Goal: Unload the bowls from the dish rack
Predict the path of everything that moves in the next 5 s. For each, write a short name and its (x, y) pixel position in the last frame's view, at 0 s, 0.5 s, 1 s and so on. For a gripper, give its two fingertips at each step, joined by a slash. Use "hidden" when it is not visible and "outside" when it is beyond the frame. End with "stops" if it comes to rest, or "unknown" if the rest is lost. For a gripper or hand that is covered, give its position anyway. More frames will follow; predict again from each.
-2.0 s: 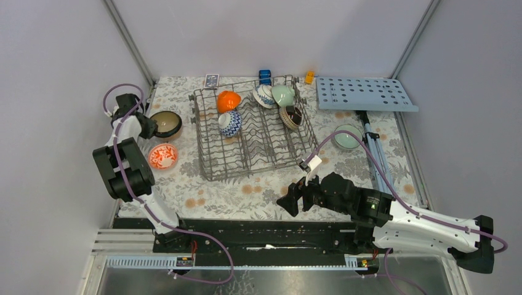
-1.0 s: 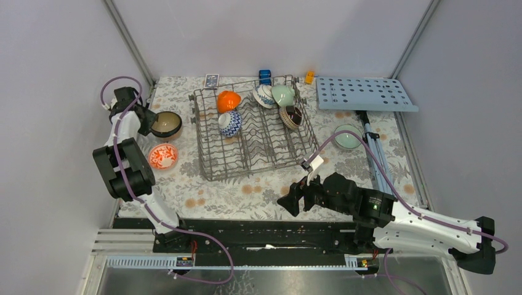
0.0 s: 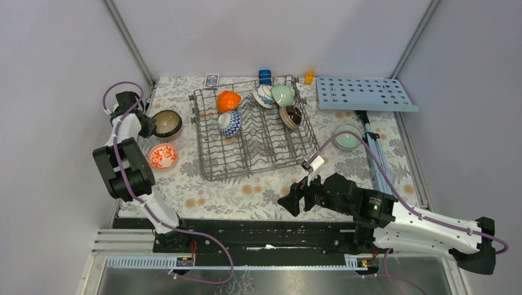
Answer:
robot's left gripper: (155, 131)/(155, 131) (155, 132)/(155, 132) (155, 131)/(155, 131) (155, 131)/(155, 131) (150, 131)/(159, 115) (190, 102)/(209, 90) (214, 130)/(234, 122) (210, 142)/(229, 133) (211, 146)/(229, 137) (212, 139)/(225, 131) (209, 138)/(221, 130)
robot's right gripper: (278, 200)/(292, 187) (278, 201)/(292, 188) (278, 201)/(291, 188) (278, 201)/(291, 188) (279, 200)/(293, 187) (278, 170)/(298, 157) (269, 129)/(289, 124) (244, 114)/(258, 119) (236, 108)/(248, 114) (234, 112)/(245, 118) (231, 117)/(241, 122)

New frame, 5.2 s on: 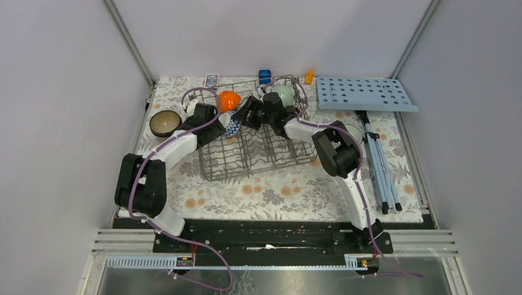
robot's left gripper: (210, 138)/(221, 130) (210, 138)/(221, 131) (210, 138)/(220, 132) (210, 137)/(220, 131) (205, 127)/(219, 117) (206, 142)/(223, 133) (201, 154)/(220, 145) (179, 161)/(201, 150) (176, 166)/(196, 154) (190, 170)/(205, 161) (201, 172)/(201, 172)
robot's right gripper: (232, 118)/(240, 123) (232, 119)/(240, 124) (234, 120)/(240, 124) (234, 115)/(245, 120) (249, 106)/(265, 107) (298, 130)/(317, 129) (309, 142)/(325, 142) (309, 142)/(322, 143) (307, 145)/(318, 146) (308, 149)/(316, 149) (311, 155)/(314, 155)

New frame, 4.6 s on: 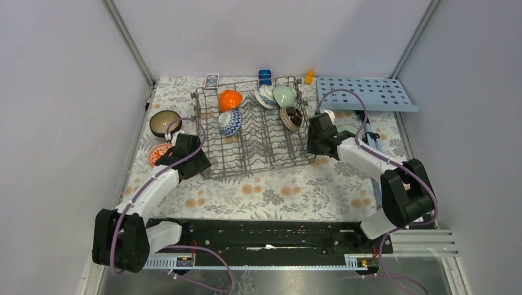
wire dish rack: (254, 128) (254, 135) (257, 145) (260, 153) stops
brown patterned bowl: (291, 118) (292, 127) (297, 138) (301, 145) stops
orange bowl: (230, 100) (231, 107) (235, 115) (237, 120) stops
blue-and-white patterned bowl: (230, 122) (231, 129) (234, 139) (236, 145) (236, 147) (236, 147) hidden hidden hidden hidden hidden
pale green bowl: (285, 96) (286, 104) (292, 114) (295, 120) stops
white bowl with blue flowers: (267, 96) (268, 104) (273, 113) (276, 119) stops
robot's left gripper: (195, 171)/(207, 165) (200, 177)/(201, 176) (202, 192)/(203, 192) (201, 200)/(204, 198) (193, 173)/(214, 162) (252, 132)/(269, 126) (277, 139)/(289, 133) (283, 147)/(292, 141) (288, 147)/(294, 143) (293, 145)/(296, 142) (295, 145)/(298, 142)
robot's right gripper: (309, 149)/(316, 150) (312, 159)/(315, 159) (318, 175)/(320, 175) (314, 182)/(326, 182) (310, 156)/(331, 157) (296, 134)/(313, 134) (302, 140)/(317, 143) (300, 133)/(311, 137) stops

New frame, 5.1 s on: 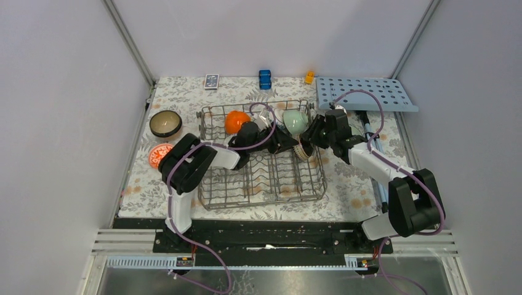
brown patterned bowl: (303, 147) (304, 147) (304, 147) (304, 146) (305, 144) (307, 142) (304, 139) (285, 133) (265, 161) (267, 192) (268, 210)
robot's left gripper: (296, 145)/(299, 142) (299, 144)/(301, 142) (300, 144)/(301, 143) (301, 144)/(302, 143) (304, 141)/(304, 141) (305, 142)/(305, 142) (306, 134)/(306, 134) (292, 128)/(292, 128) (267, 179)/(267, 179) (269, 223)/(269, 223) (260, 227)/(260, 227)
robot's right gripper: (303, 135)/(310, 138) (304, 135)/(311, 139) (304, 135)/(311, 139) (303, 134)/(311, 139) (303, 134)/(313, 140) (303, 122)/(317, 130) (310, 122)/(326, 128) (323, 122)/(340, 124) (305, 127)/(322, 125) (291, 152)/(307, 145) (279, 198)/(291, 186)

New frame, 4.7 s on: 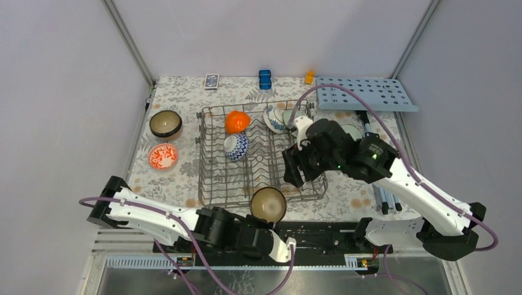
brown patterned bowl: (268, 205) (268, 214) (267, 217) (267, 219) (267, 219) (275, 183) (314, 148) (345, 153) (349, 167) stops
robot's left gripper: (265, 223)/(265, 223) (261, 229)/(261, 229) (260, 233)/(260, 233) (259, 233)/(259, 233) (261, 233)/(261, 234) (269, 205)/(270, 234) (272, 187)/(288, 216) (255, 172)/(280, 180) (253, 180)/(277, 184) stops
robot's right gripper: (285, 178)/(299, 168) (273, 205)/(284, 194) (274, 205)/(282, 198) (277, 209)/(284, 202) (279, 206)/(279, 206) (280, 182)/(280, 182) (333, 136)/(333, 136) (363, 166)/(363, 166) (360, 178)/(360, 178) (357, 178)/(357, 178) (354, 176)/(356, 178)

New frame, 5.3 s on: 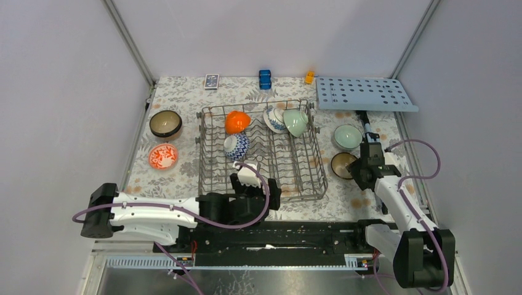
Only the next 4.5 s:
robot's left gripper: (255, 185)/(280, 189) (258, 177)/(284, 183) (241, 135)/(265, 133) (249, 135)/(265, 126) (219, 141)/(235, 130) (214, 145)/(227, 137) (211, 150)/(224, 141) stops
robot's right gripper: (350, 170)/(358, 181) (351, 133)/(366, 145) (295, 135)/(314, 137) (280, 136)/(297, 139) (257, 136)/(269, 141) (245, 135)/(257, 141) (242, 137)/(252, 143) (240, 136)/(247, 141) (238, 139)/(243, 143) (234, 139)/(237, 142)

